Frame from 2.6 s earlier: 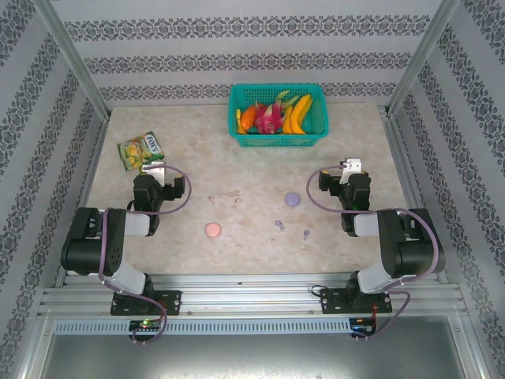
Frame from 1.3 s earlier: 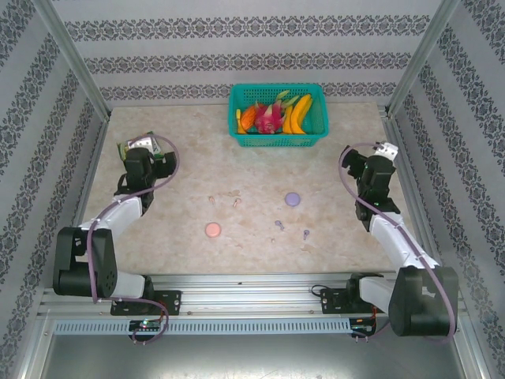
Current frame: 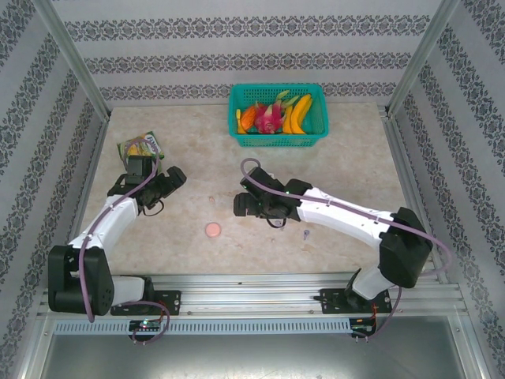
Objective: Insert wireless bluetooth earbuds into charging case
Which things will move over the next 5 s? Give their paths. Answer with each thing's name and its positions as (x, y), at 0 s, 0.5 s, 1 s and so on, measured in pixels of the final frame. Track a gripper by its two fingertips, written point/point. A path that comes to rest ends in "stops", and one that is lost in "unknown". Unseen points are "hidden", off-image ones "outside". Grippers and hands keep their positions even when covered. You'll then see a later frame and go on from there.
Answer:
purple round earbud charging case: hidden (293, 199) (293, 199) (293, 199) (293, 199) (293, 199) (293, 199) (293, 199) (293, 199) (292, 197) (291, 185)
robot's left gripper: (160, 194)/(181, 178) (168, 197)/(189, 181) (192, 184)/(213, 170) (213, 178)/(235, 167) (214, 173)/(237, 163) (214, 173)/(236, 162) (214, 174)/(237, 163) (214, 174)/(237, 163) (214, 174)/(237, 163) (214, 174)/(237, 163) (227, 171)/(246, 161)
robot's right gripper: (242, 206)/(267, 208) (270, 192)/(294, 197) (282, 191)/(303, 192) (280, 196)/(301, 195) (283, 201)/(302, 200) (283, 202)/(302, 201) (285, 202)/(302, 201) (285, 202)/(301, 200) (284, 201)/(302, 200) (284, 202)/(298, 201) (279, 185)/(291, 190)

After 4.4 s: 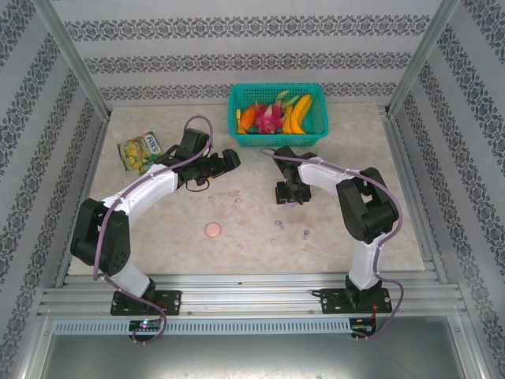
purple round earbud charging case: (293, 199) (291, 187) (290, 176) (289, 170) (289, 169) (290, 169) (289, 168) (289, 167) (285, 166) (279, 164) (278, 165)
robot's left gripper: (214, 174)/(237, 163) (223, 169)/(243, 158) (254, 180)/(271, 175) (267, 178)/(281, 175) (277, 171)/(287, 169) (281, 168)/(290, 167) (284, 166)/(291, 165) (287, 165)/(291, 164) (286, 164)/(290, 163) (277, 163)/(279, 163) (277, 168)/(279, 168)
robot's right gripper: (284, 202)/(299, 200) (280, 192)/(293, 195) (284, 169)/(293, 180) (286, 163)/(291, 176) (286, 161)/(291, 174) (286, 159)/(290, 173) (285, 158)/(289, 171) (285, 157)/(289, 171) (287, 154)/(292, 172) (308, 157)/(316, 172) (284, 161)/(294, 168)

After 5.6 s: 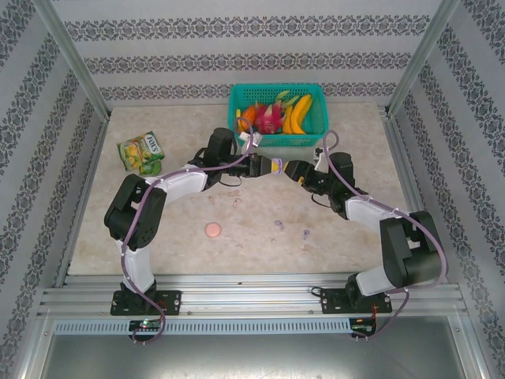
robot's left gripper: (275, 167)/(277, 167) (275, 165)/(277, 165) (272, 158)/(275, 158) (272, 157)/(275, 157) (274, 158)/(277, 159) (275, 158)/(278, 159) (273, 158)/(279, 160) (271, 158)/(279, 160) (273, 158)/(278, 160) stops
robot's right gripper: (285, 167)/(294, 174) (289, 167)/(297, 176) (286, 156)/(290, 175) (275, 145)/(278, 164) (273, 145)/(276, 162) (273, 147)/(275, 159) stops

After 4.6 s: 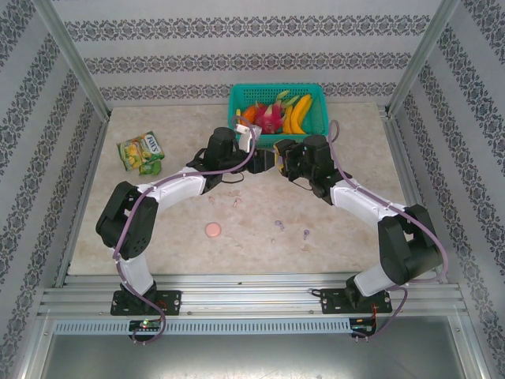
robot's right gripper: (276, 147)/(278, 159) (276, 146)/(278, 158) (276, 146)/(278, 158) (278, 143)/(279, 158) (310, 139)/(314, 156) (284, 155)/(295, 161) (276, 159)/(287, 164) (279, 162)/(289, 168) (286, 162)/(295, 166) (280, 162)/(286, 165) (277, 162)/(284, 164)

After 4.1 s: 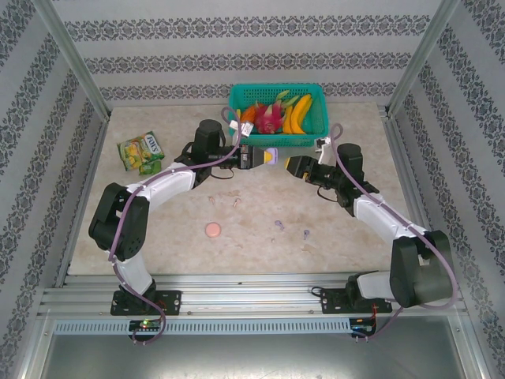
purple round earbud charging case: (271, 156) (272, 156) (273, 157) (274, 157) (276, 159) (277, 160) (280, 163) (282, 167) (281, 160) (275, 163) (270, 165)
robot's left gripper: (269, 156)/(271, 157) (270, 156)/(272, 156) (272, 157)/(273, 157) (272, 158)/(274, 158) (272, 159)/(274, 159) (272, 160)/(279, 161) (257, 147)/(274, 154) (241, 141)/(261, 157) (253, 151)/(267, 167) (254, 161)/(266, 174) (258, 171)/(266, 179)
robot's right gripper: (286, 162)/(294, 166) (278, 161)/(285, 164) (277, 161)/(284, 164) (278, 160)/(282, 162) (279, 162)/(279, 162) (278, 164)/(278, 164) (286, 166)/(287, 166) (291, 169)/(291, 169) (290, 160)/(291, 160) (280, 161)/(280, 161) (275, 165)/(275, 165)

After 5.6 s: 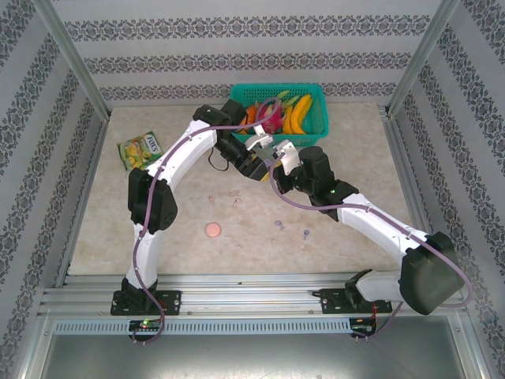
purple round earbud charging case: (269, 166) (269, 166) (269, 167) (267, 166) (262, 163) (256, 160) (248, 154) (242, 149) stops
robot's left gripper: (261, 174)/(266, 180) (262, 175)/(266, 180) (262, 177)/(265, 181) (263, 178)/(265, 180) (261, 177)/(263, 179) (251, 162)/(254, 165) (242, 163)/(246, 166) (246, 150)/(250, 154) (246, 149)/(250, 154) stops
robot's right gripper: (273, 167)/(273, 167) (272, 168)/(272, 168) (272, 168)/(273, 168) (272, 168)/(273, 168) (294, 166)/(310, 160) (301, 187)/(317, 190) (294, 204)/(310, 206) (288, 206)/(305, 207) (275, 216)/(290, 213) (277, 226)/(289, 222) (275, 225)/(285, 221)

